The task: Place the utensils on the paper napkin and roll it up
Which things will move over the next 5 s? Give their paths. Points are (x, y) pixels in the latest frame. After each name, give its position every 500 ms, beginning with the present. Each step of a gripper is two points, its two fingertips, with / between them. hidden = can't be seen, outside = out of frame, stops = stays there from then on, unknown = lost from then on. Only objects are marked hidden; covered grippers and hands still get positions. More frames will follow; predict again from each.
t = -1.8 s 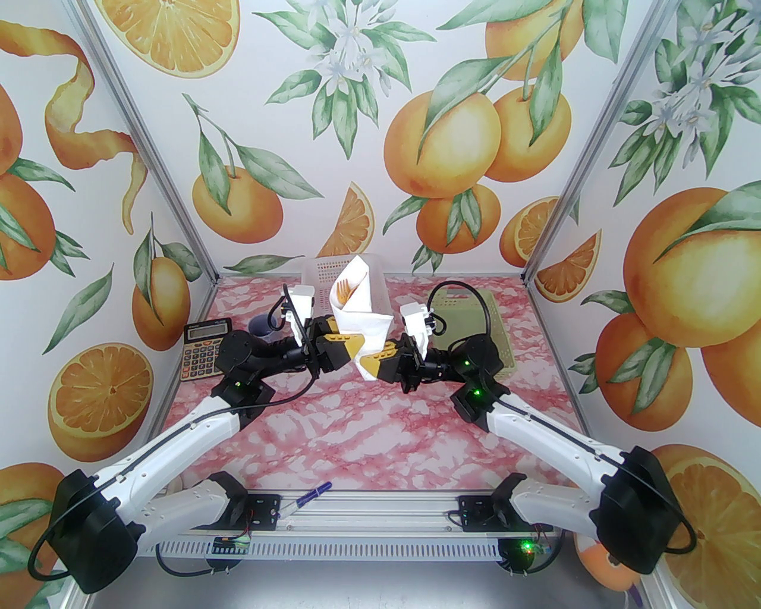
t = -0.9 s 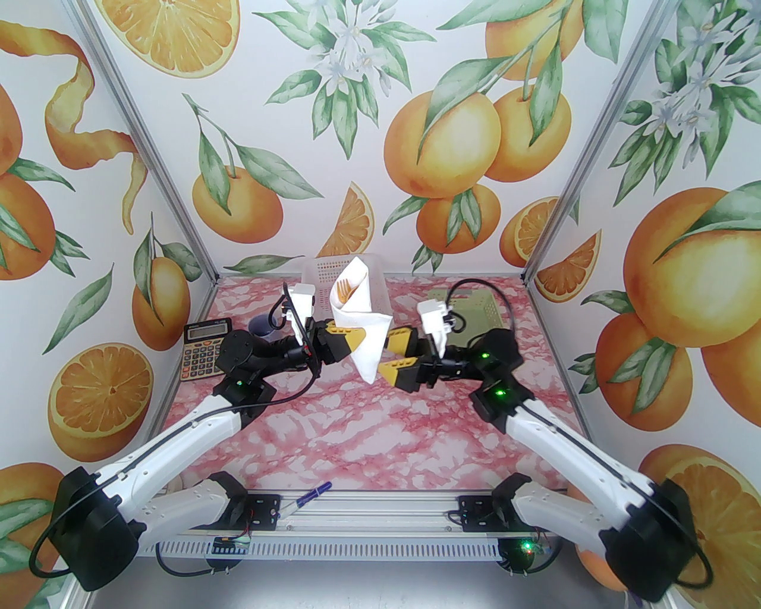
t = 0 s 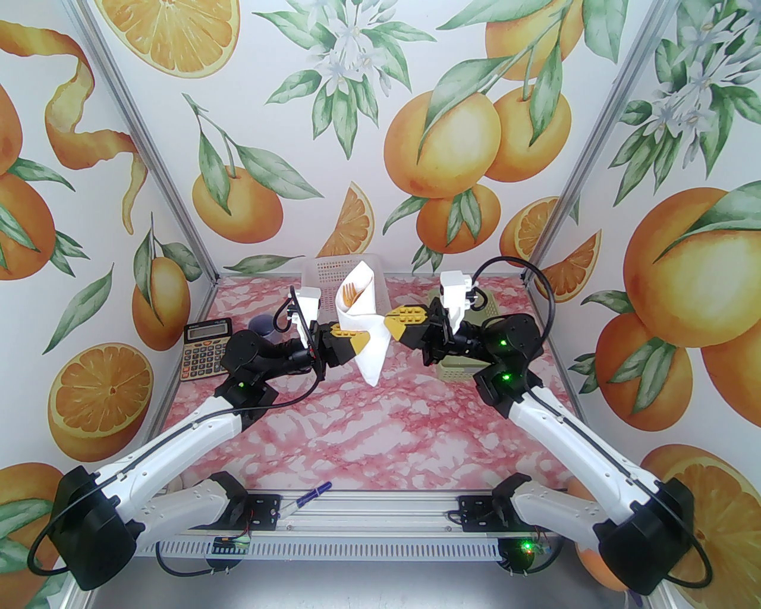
white paper napkin with orange utensils: (363, 322) (361, 321) (353, 317) (348, 315) (347, 318) (348, 317) (348, 315) (352, 313) (365, 305) (360, 312) (361, 312)
left gripper: (370, 335)/(359, 328) (370, 335)/(359, 328) (362, 331)/(352, 325) (356, 328)/(348, 322) (353, 328)/(346, 322) (355, 327)/(347, 321) (356, 326)/(347, 320) (354, 325)/(346, 319) (344, 328)/(335, 317) stops
right gripper: (384, 320)/(388, 314) (382, 312)/(385, 307) (381, 298)/(384, 290) (377, 300)/(379, 290) (367, 327)/(370, 316) (365, 340)/(372, 328) (358, 348)/(367, 335) (357, 345)/(365, 339) (366, 339)/(374, 334) (363, 347)/(371, 341) (364, 347)/(372, 341)

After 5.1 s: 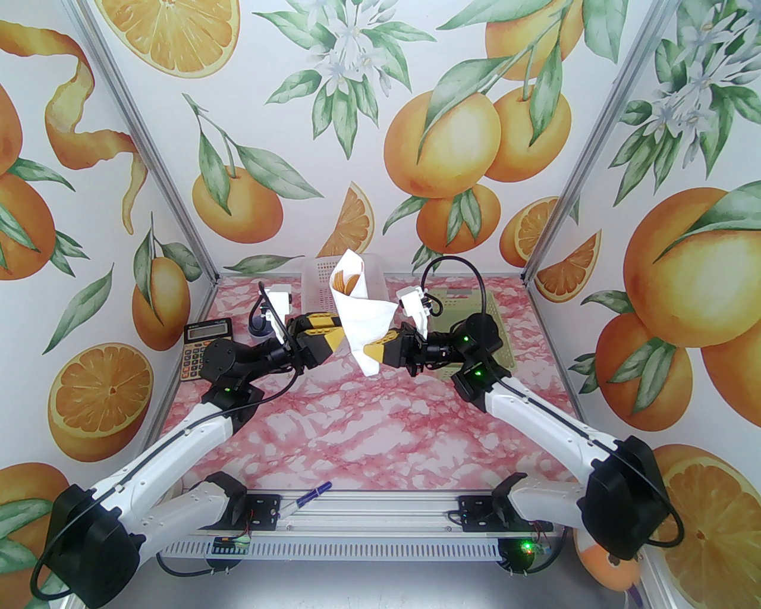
right gripper: (364, 347)/(372, 341) (363, 349)/(371, 343) (359, 354)/(369, 349) (358, 357)/(368, 351) (369, 352)/(377, 340) (382, 344)/(388, 326) (391, 329)/(396, 314) (389, 309)/(394, 305) (396, 304)/(401, 297) (415, 307)/(421, 294) (391, 319)/(397, 308)

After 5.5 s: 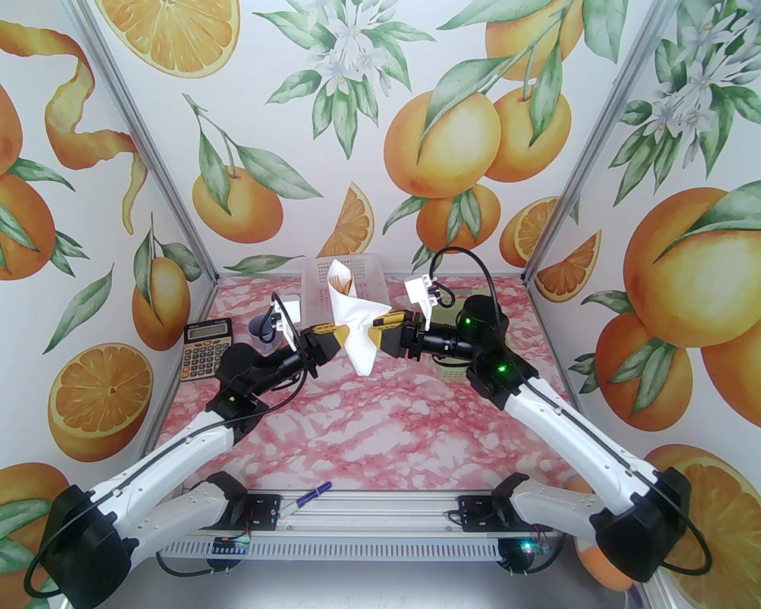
right gripper: (367, 331)/(372, 322) (360, 322)/(367, 313) (356, 318)/(361, 307) (358, 307)/(364, 297) (379, 320)/(386, 307) (380, 325)/(387, 313) (377, 328)/(384, 318) (372, 347)/(379, 339) (369, 356)/(375, 349) (381, 350)/(387, 343) (380, 348)/(383, 339)

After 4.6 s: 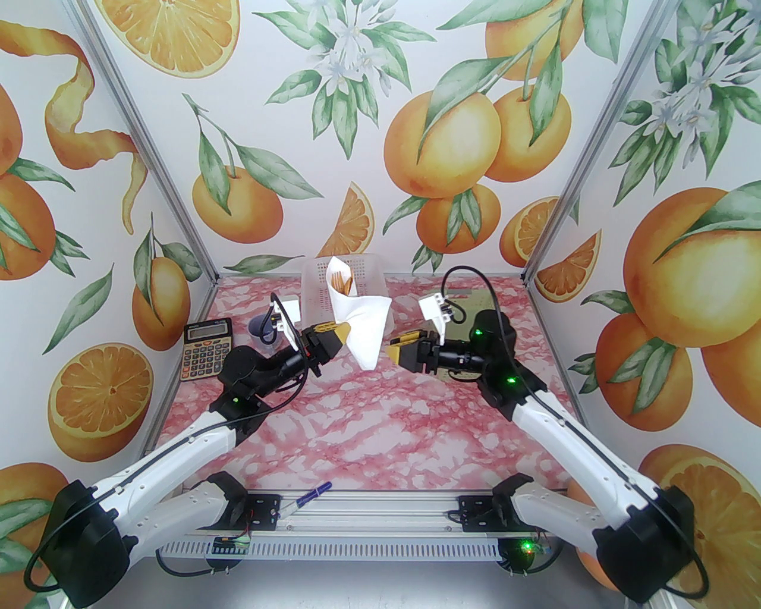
right gripper: (384, 349)/(390, 341) (379, 347)/(382, 338) (369, 344)/(373, 336) (367, 336)/(373, 328) (367, 328)/(373, 318) (378, 313)/(385, 304) (382, 304)/(389, 296) (379, 298)/(383, 293) (363, 295)/(367, 292) stops

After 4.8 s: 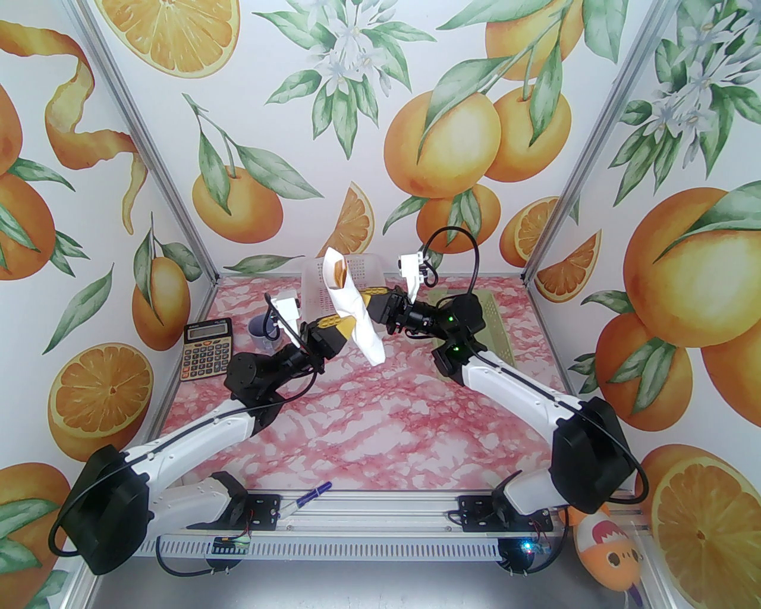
white paper napkin with orange utensils: (353, 307) (359, 310) (356, 318) (356, 323) (357, 325) (361, 326) (367, 325) (373, 325) (367, 332) (363, 336) (364, 339)
left gripper: (356, 319)/(348, 314) (360, 320)/(353, 315) (354, 329)/(349, 324) (354, 333)/(348, 328) (356, 334)/(350, 329) (359, 334)/(353, 328) (361, 334)/(355, 327) (364, 334)/(358, 326) (372, 339)/(360, 328) stops
right gripper: (357, 296)/(361, 290) (365, 301)/(370, 296) (402, 306)/(407, 301) (378, 330)/(383, 325) (361, 342)/(368, 334) (362, 345)/(369, 336) (365, 346)/(372, 337) (369, 347)/(376, 338) (364, 357)/(372, 345) stops

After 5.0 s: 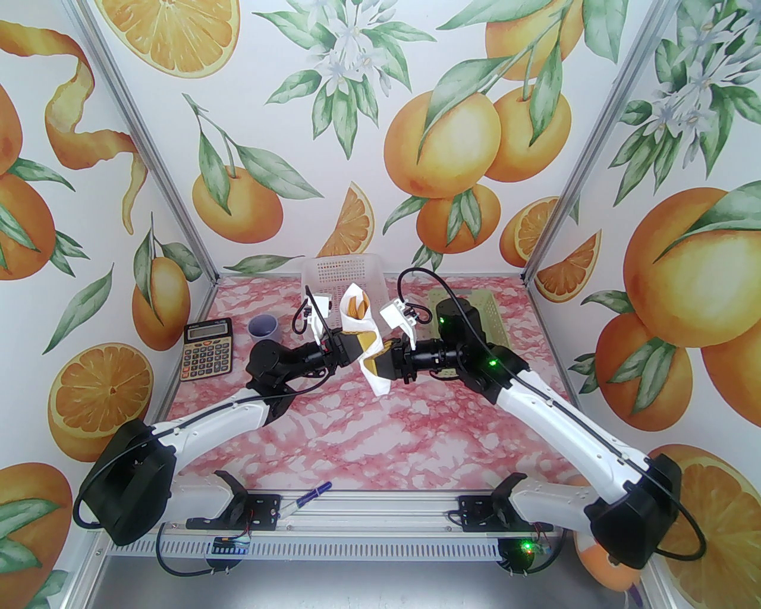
right gripper: (363, 360)/(373, 347) (367, 368)/(377, 356) (371, 376)/(381, 366) (374, 382)/(384, 372) (380, 371)/(388, 358) (366, 362)/(376, 348) (360, 358)/(369, 350) (362, 359)/(370, 350) (358, 363)/(368, 353) stops

